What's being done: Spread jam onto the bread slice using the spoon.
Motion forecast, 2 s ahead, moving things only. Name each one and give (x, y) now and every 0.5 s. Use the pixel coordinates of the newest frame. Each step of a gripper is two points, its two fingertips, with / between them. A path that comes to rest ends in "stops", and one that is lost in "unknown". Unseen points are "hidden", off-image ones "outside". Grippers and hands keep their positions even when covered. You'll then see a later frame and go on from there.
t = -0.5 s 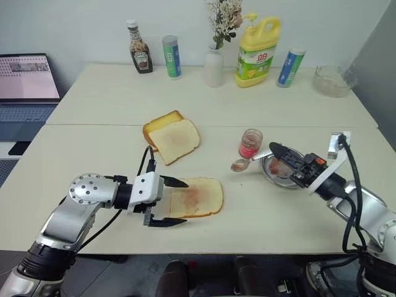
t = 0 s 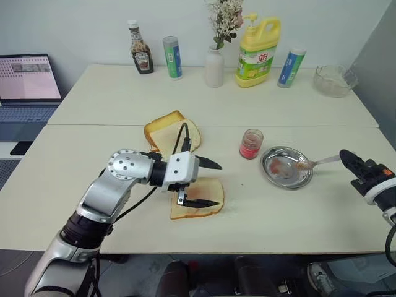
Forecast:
metal spoon: (317, 163) (314, 163) (315, 167) (315, 170) (316, 171)
left gripper: (223, 168)/(220, 204) (243, 161)/(243, 195) (245, 158)/(247, 191) (247, 155)/(252, 188) (216, 137)/(227, 166)
right gripper: (340, 154)/(342, 150) (334, 156)/(336, 152) (334, 157)/(336, 152) (335, 158)/(336, 153) (341, 135)/(362, 136)

